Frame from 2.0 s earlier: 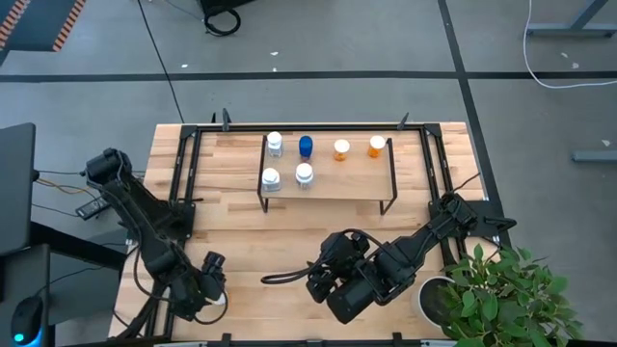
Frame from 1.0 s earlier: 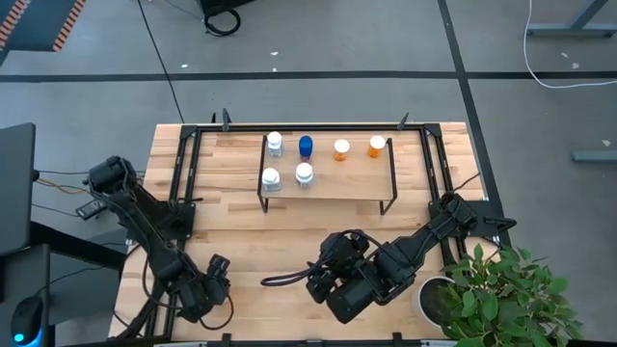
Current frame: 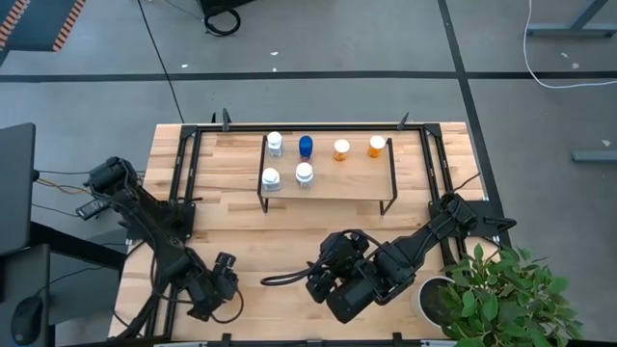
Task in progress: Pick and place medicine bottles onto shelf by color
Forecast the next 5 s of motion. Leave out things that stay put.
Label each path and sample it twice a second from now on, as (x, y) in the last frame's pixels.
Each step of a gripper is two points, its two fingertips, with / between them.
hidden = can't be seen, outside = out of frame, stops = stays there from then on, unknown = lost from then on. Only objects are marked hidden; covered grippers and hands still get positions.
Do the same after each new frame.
orange pill bottle with white cap: hidden (255, 286) (275, 269) (291, 255) (290, 257) (291, 258) (292, 257) (292, 255) (293, 254) hidden hidden
robot's left gripper: (231, 286)/(224, 301) (260, 278)/(255, 294) (285, 257)/(280, 275) (290, 245)/(286, 264) (290, 247)/(285, 266) (293, 248)/(288, 266) (293, 247)/(287, 266) (292, 245)/(286, 265) (288, 241)/(283, 261) (265, 215)/(261, 233) (252, 206)/(249, 223)
robot's right gripper: (308, 262)/(323, 247) (314, 276)/(327, 260) (301, 278)/(312, 258) (289, 262)/(300, 241) (285, 270)/(294, 249) (284, 267)/(293, 245) (283, 264)/(292, 243) (284, 262)/(292, 245) (284, 262)/(291, 245) (300, 246)/(310, 232) (313, 208)/(325, 198)

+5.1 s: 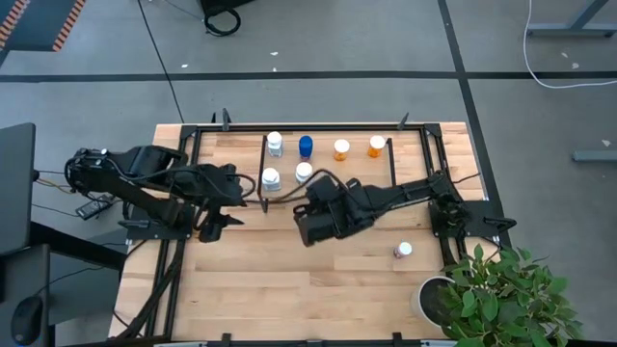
orange pill bottle with white cap: hidden hidden hidden hidden hidden hidden (355, 159) (359, 169) (353, 176) (343, 179) (344, 180)
robot's left gripper: (247, 207)/(244, 223) (226, 191)/(223, 207) (213, 184)/(211, 199) (213, 183)/(211, 199) (212, 181)/(210, 196) (215, 161)/(218, 175) (218, 156)/(223, 168) (223, 158)/(229, 170) stops
robot's right gripper: (312, 202)/(325, 194) (315, 191)/(327, 182) (335, 181)/(342, 167) (341, 183)/(346, 167) (337, 181)/(340, 166) (344, 177)/(343, 162) (357, 168)/(357, 153) (368, 182)/(371, 169) (350, 185)/(352, 171) (338, 184)/(341, 171) (342, 188)/(346, 176)

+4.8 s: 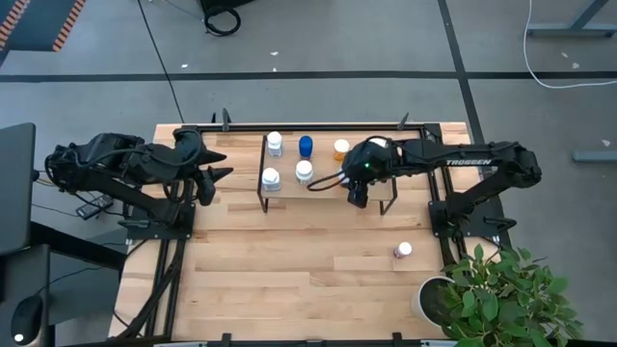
robot's right gripper: (341, 185)/(345, 172) (337, 187)/(341, 174) (337, 186)/(341, 174) (337, 186)/(341, 173) (336, 187)/(342, 172) (334, 184)/(340, 168) (331, 180)/(338, 165) (346, 197)/(354, 184) (380, 233)/(387, 217) (401, 250)/(406, 232) (401, 254)/(405, 237)

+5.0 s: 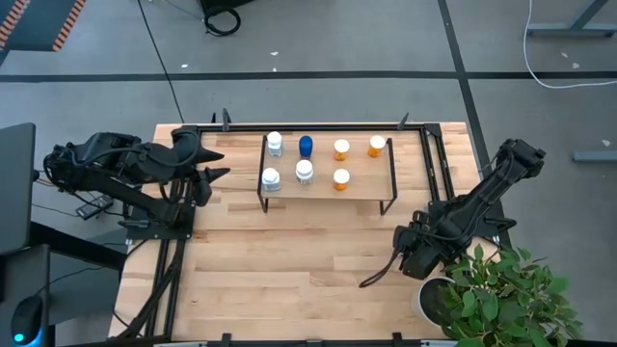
pink-labelled bottle with white cap: hidden (400, 266) (401, 268) (403, 271) (404, 273) (405, 274) (406, 275) (405, 274) (402, 271) (390, 261) (380, 248)
robot's left gripper: (225, 157)/(230, 169) (225, 157)/(231, 169) (225, 157)/(231, 169) (243, 159)/(249, 171) (247, 160)/(253, 173) (244, 165)/(249, 178) stops
robot's right gripper: (401, 254)/(405, 237) (403, 257)/(407, 241) (400, 258)/(406, 243) (396, 263)/(410, 255) (404, 270)/(421, 269) (398, 270)/(416, 270) (399, 268)/(416, 269) (400, 267)/(412, 266) (396, 266)/(407, 264) (382, 262)/(392, 257) (373, 247)/(380, 238)

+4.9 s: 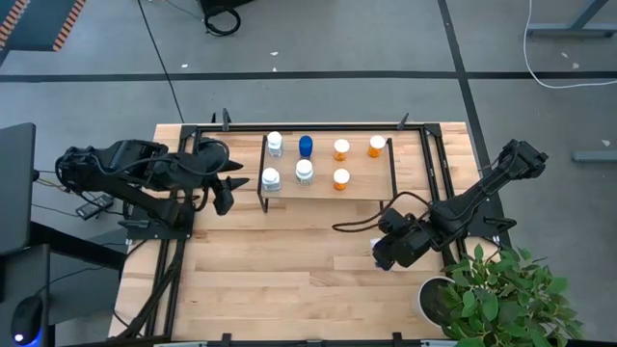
pink-labelled bottle with white cap: (380, 253) (378, 228) (377, 204) (378, 186) (382, 176) (382, 175) (380, 175) (377, 176) stops
robot's right gripper: (374, 249)/(381, 241) (366, 230)/(373, 220) (369, 202)/(378, 192) (372, 184)/(382, 174) (377, 175)/(389, 168) (377, 175)/(389, 168) (376, 172)/(387, 166) (371, 178)/(383, 172) (371, 179)/(383, 172) (368, 185)/(383, 176) (368, 193)/(383, 184)

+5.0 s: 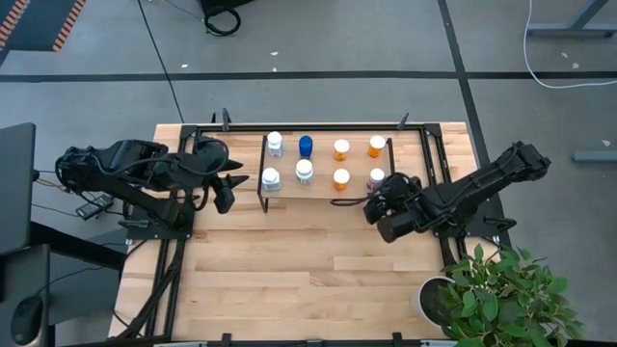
robot's left gripper: (243, 166)/(248, 177) (244, 165)/(250, 175) (251, 165)/(256, 176) (236, 157)/(237, 163) (200, 158)/(200, 158) (181, 163)/(181, 163) (180, 154)/(180, 154) (199, 162)/(199, 162) (215, 174)/(215, 174) (229, 183)/(229, 183) (238, 191)/(238, 191)
robot's right gripper: (368, 193)/(383, 184) (365, 198)/(379, 189) (362, 209)/(375, 199) (357, 203)/(368, 193) (343, 188)/(344, 186) (342, 166)/(342, 166) (386, 155)/(386, 155) (412, 153)/(412, 153) (404, 170)/(404, 170) (400, 186)/(400, 186) (399, 192)/(399, 191)

